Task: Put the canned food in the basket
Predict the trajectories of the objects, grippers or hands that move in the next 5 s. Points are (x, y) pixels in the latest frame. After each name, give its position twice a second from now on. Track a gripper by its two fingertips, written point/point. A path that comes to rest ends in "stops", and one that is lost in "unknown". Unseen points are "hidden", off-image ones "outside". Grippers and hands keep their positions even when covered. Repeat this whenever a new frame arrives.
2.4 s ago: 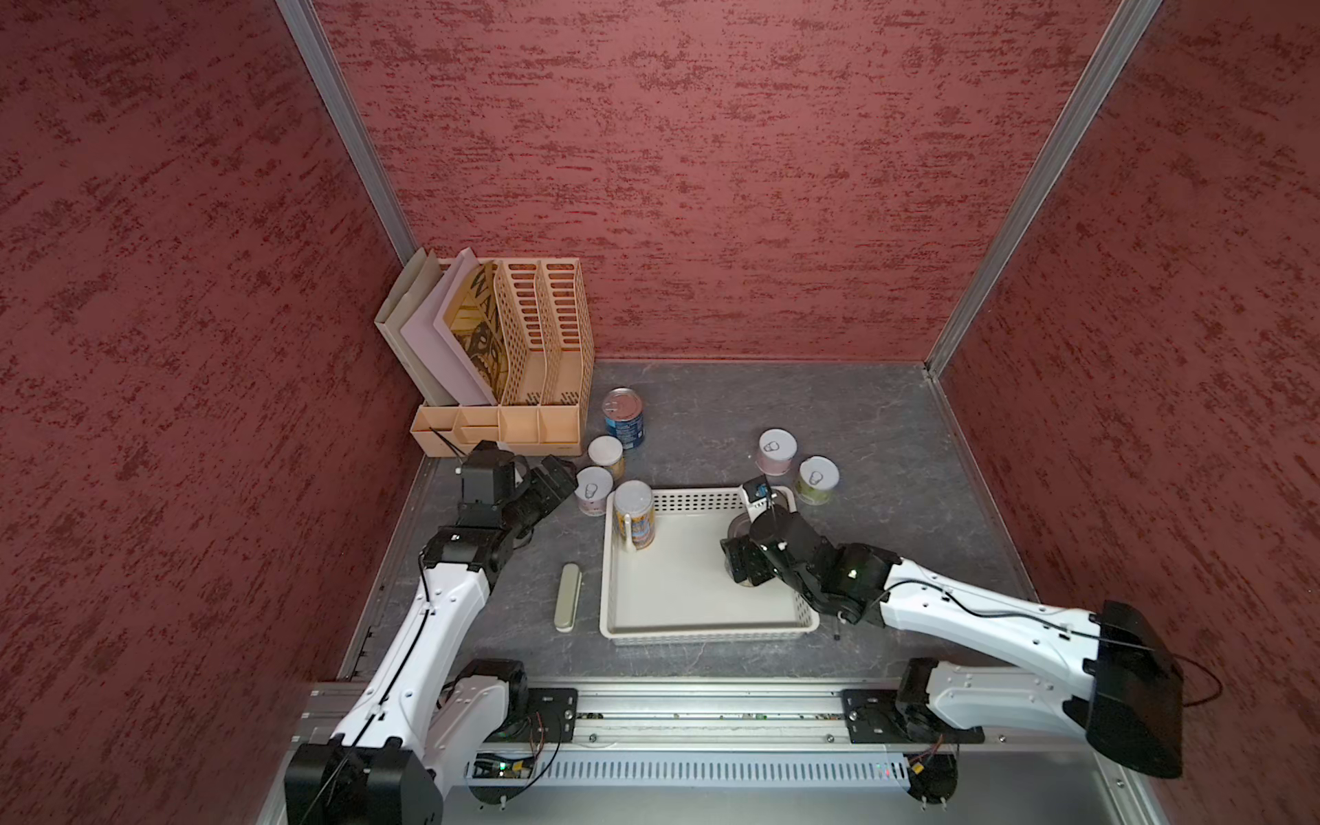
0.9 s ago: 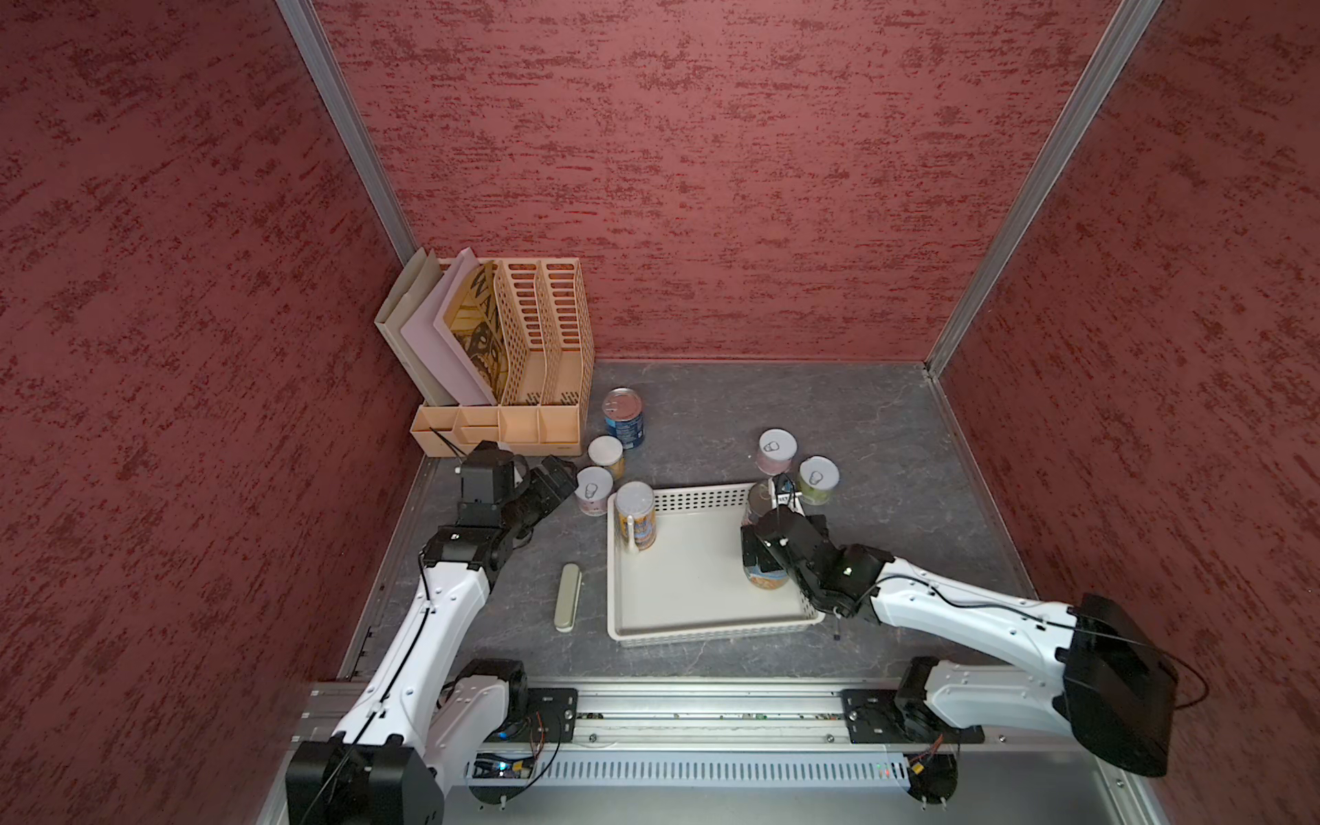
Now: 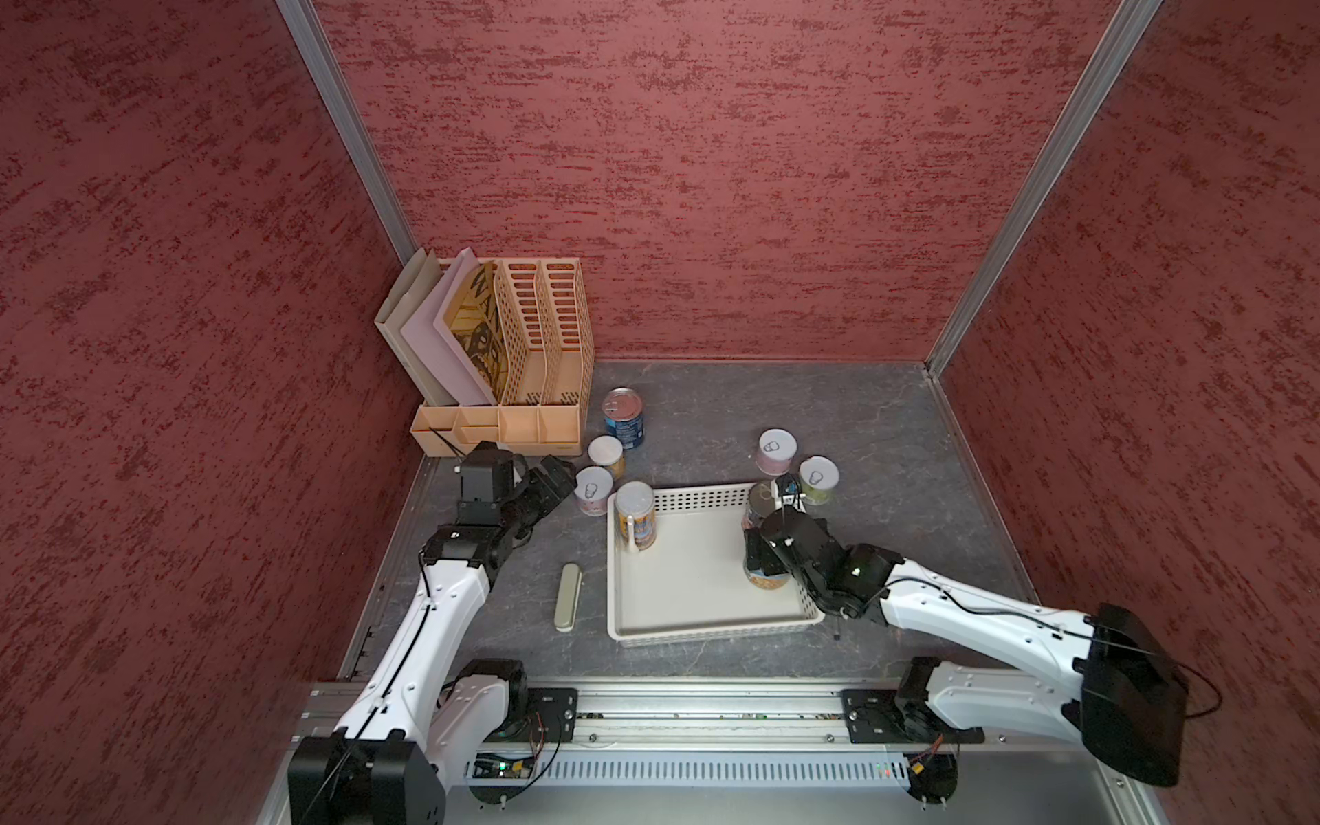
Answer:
robot's left gripper: (539, 500)/(574, 468) (539, 500)/(574, 467) (548, 477)/(584, 447) (593, 415)/(634, 390) (594, 375)/(638, 356) (602, 377)/(647, 366) (597, 393)/(640, 384) (601, 402)/(644, 394) stops
robot's right gripper: (747, 533)/(795, 526) (745, 518)/(797, 507) (751, 486)/(802, 477) (760, 493)/(810, 484) (756, 496)/(806, 487) (754, 495)/(804, 486) (750, 497)/(800, 487) stops

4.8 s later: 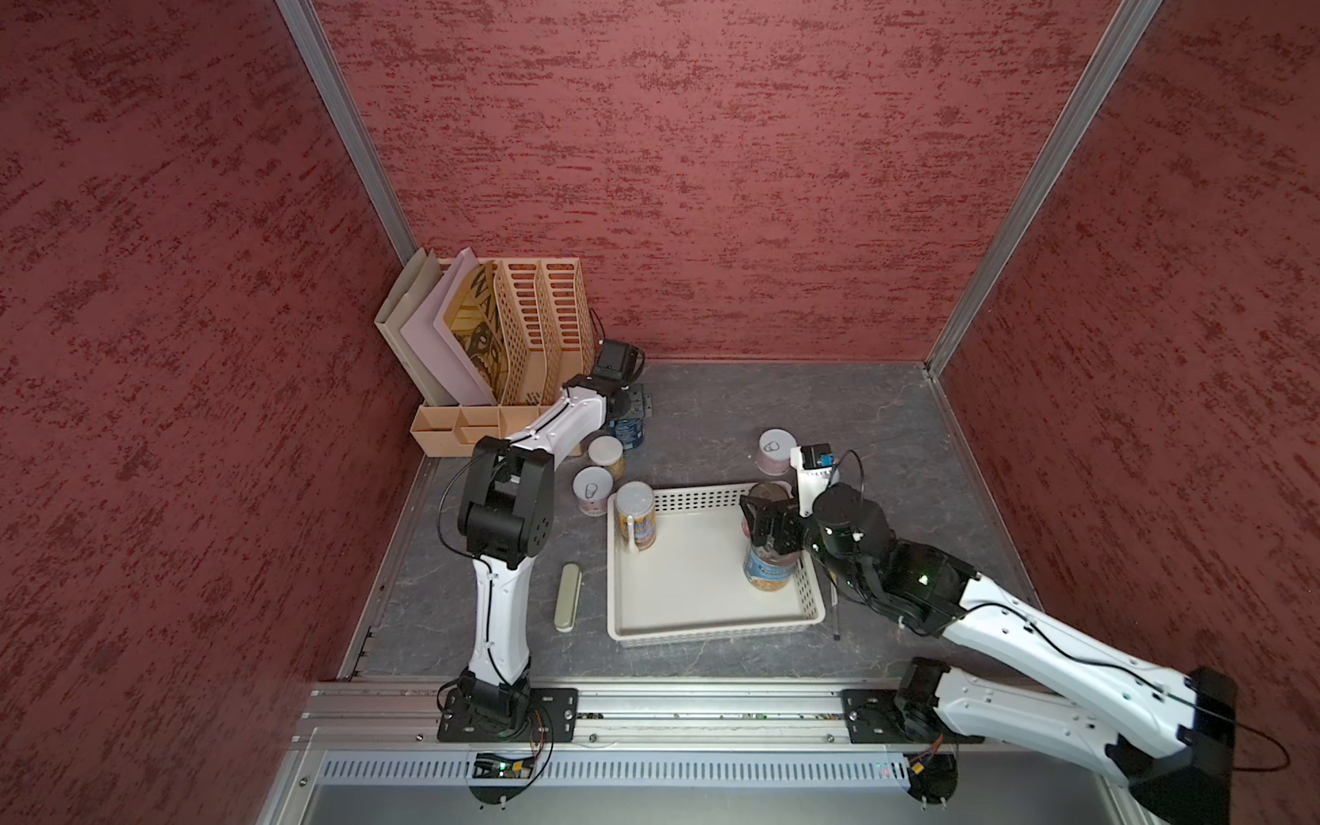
dark blue can: (625, 419) (625, 429) (645, 420) (673, 447) (701, 474) (709, 530) (694, 565) (670, 567) (646, 565) stops
robot's left gripper: (605, 406)/(643, 403) (604, 413)/(644, 408) (611, 397)/(654, 389) (634, 401)/(681, 398) (676, 445)/(727, 454) (683, 500)/(733, 518) (675, 533)/(723, 550) (649, 538)/(696, 549) (624, 543)/(670, 547) stops
robot's right gripper: (742, 500)/(791, 490) (739, 501)/(788, 491) (737, 501)/(786, 491) (737, 502)/(786, 492) (762, 500)/(812, 496) (795, 486)/(844, 495) (794, 486)/(843, 495) (788, 489)/(838, 498) stops

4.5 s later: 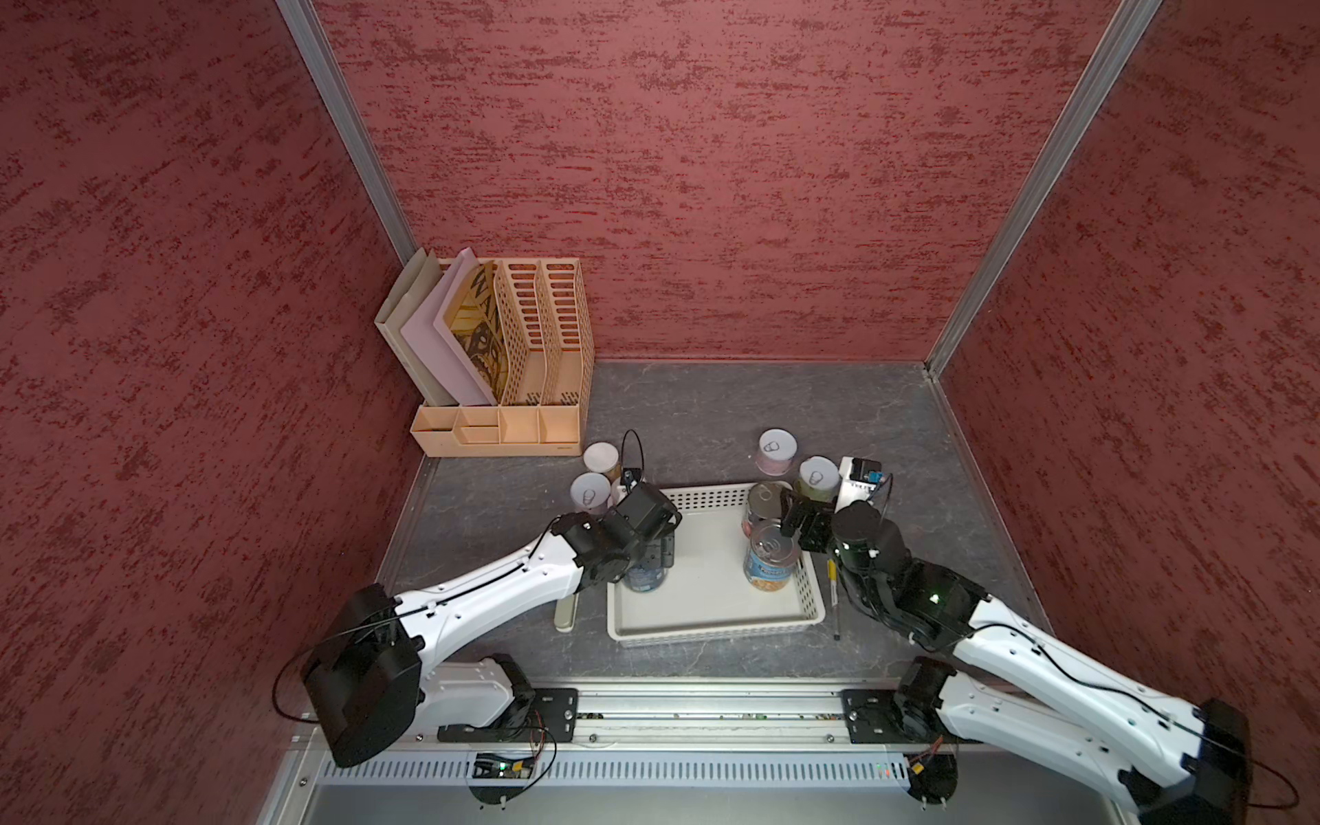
robot's left gripper: (618, 538)/(665, 540) (618, 539)/(665, 538) (614, 535)/(667, 535) (622, 501)/(679, 503) (561, 458)/(615, 444) (541, 469)/(590, 447) stops
robot's right gripper: (783, 492)/(833, 499) (783, 492)/(833, 499) (783, 492)/(833, 499) (782, 493)/(833, 498) (794, 479)/(846, 486) (790, 471)/(843, 477) (778, 427)/(828, 432) (777, 451)/(825, 454) (792, 471)/(840, 478) stops

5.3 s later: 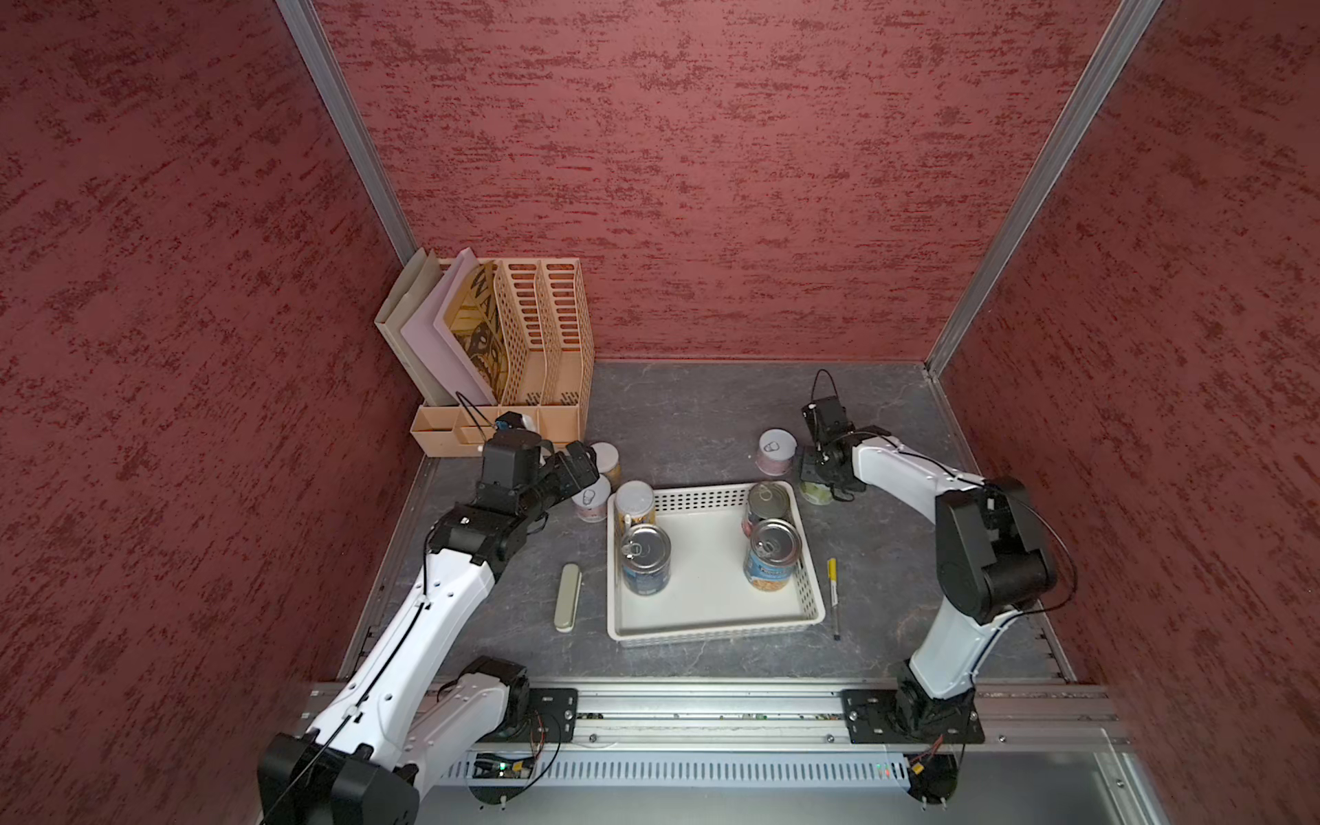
short green can: (817, 481) (820, 483) (828, 478) (806, 482) (762, 492) (712, 514) (701, 556) (707, 575) hidden hidden hidden
robot's right gripper: (805, 470)/(847, 475) (807, 468)/(844, 473) (819, 460)/(858, 469) (800, 459)/(841, 464) (747, 481)/(790, 471) (692, 520)/(734, 496) (689, 559)/(727, 531) (694, 585)/(732, 558) (721, 607)/(758, 584) (746, 607)/(786, 590) (761, 602)/(802, 589)

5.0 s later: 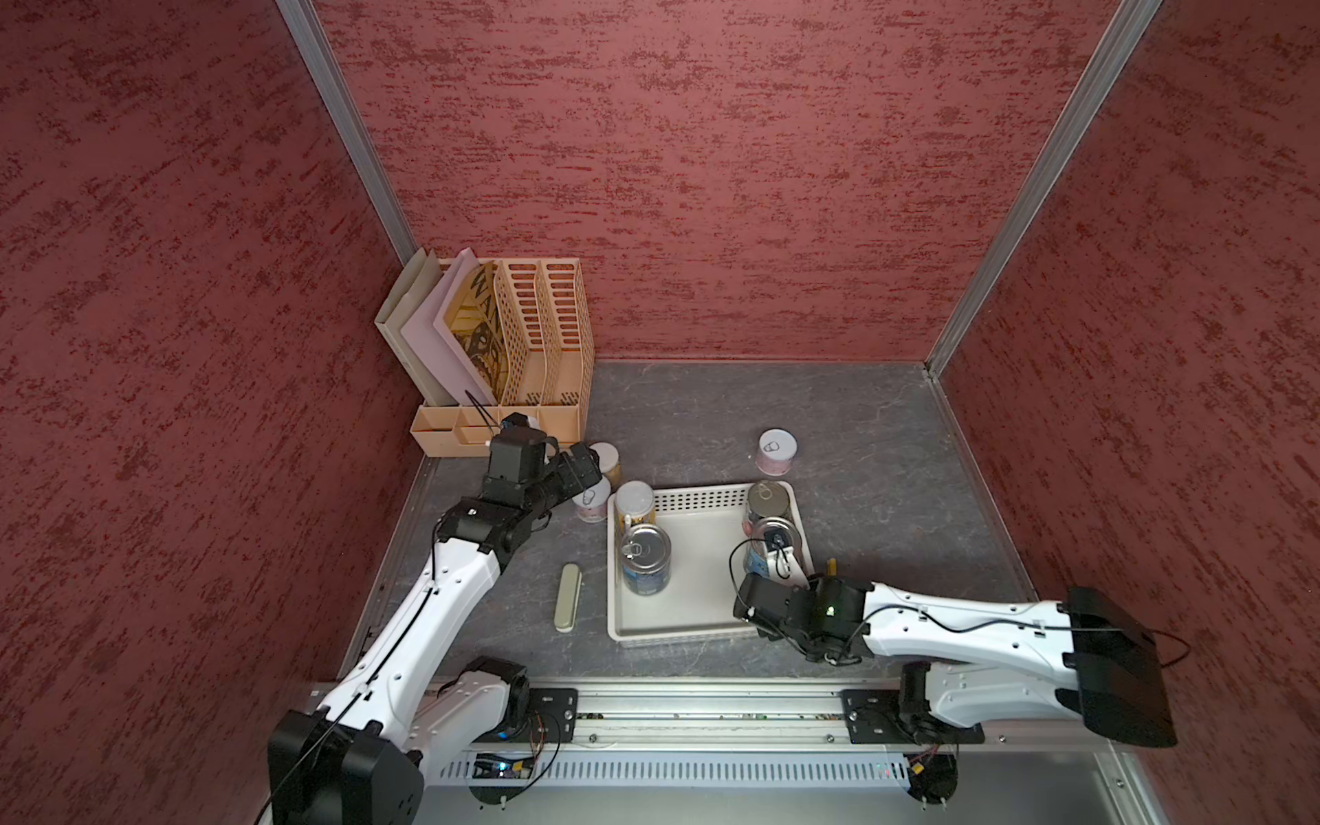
robot's left gripper: (552, 479)/(596, 455) (552, 479)/(596, 456) (552, 479)/(596, 456) (552, 479)/(596, 456) (556, 483)/(601, 459) (560, 473)/(604, 452) (576, 458)/(624, 446) (578, 455)/(625, 448) (579, 460)/(625, 454) (579, 463)/(617, 458) (581, 463)/(614, 458)
robot's right gripper: (761, 603)/(802, 589) (756, 602)/(797, 589) (752, 601)/(801, 585) (754, 598)/(806, 582) (760, 575)/(815, 555) (729, 474)/(788, 459) (761, 469)/(816, 467) (748, 475)/(801, 471) (740, 476)/(793, 471) stops

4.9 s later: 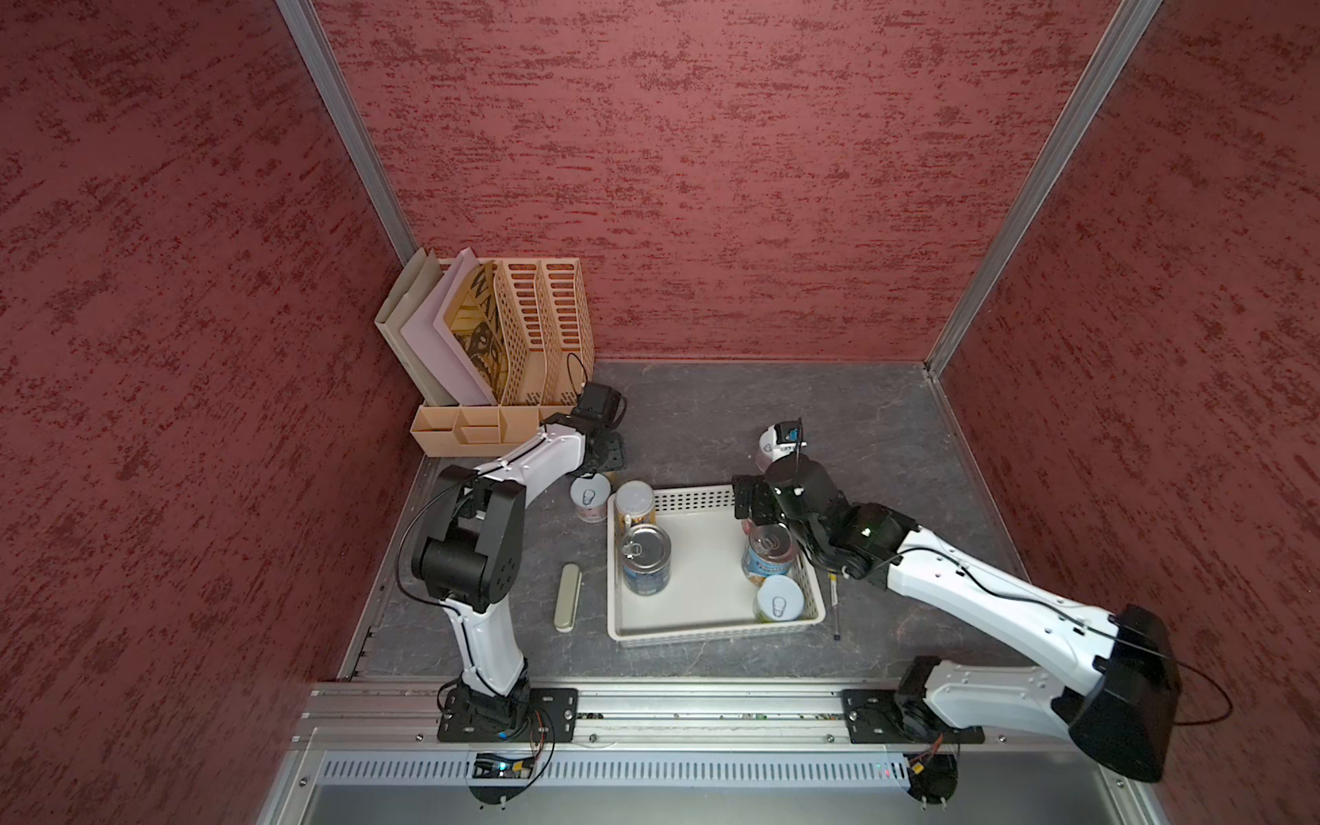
robot's left gripper: (582, 463)/(614, 458) (569, 458)/(603, 451) (581, 452)/(617, 445) (601, 449)/(639, 447) (648, 467)/(687, 474) (684, 514)/(723, 526) (693, 550)/(731, 565) (681, 580)/(719, 595) (655, 595)/(694, 607) (634, 602)/(672, 611) (625, 603)/(664, 611)
robot's right gripper: (734, 479)/(786, 473) (730, 482)/(781, 475) (730, 482)/(781, 475) (738, 476)/(790, 472) (761, 469)/(815, 470) stops

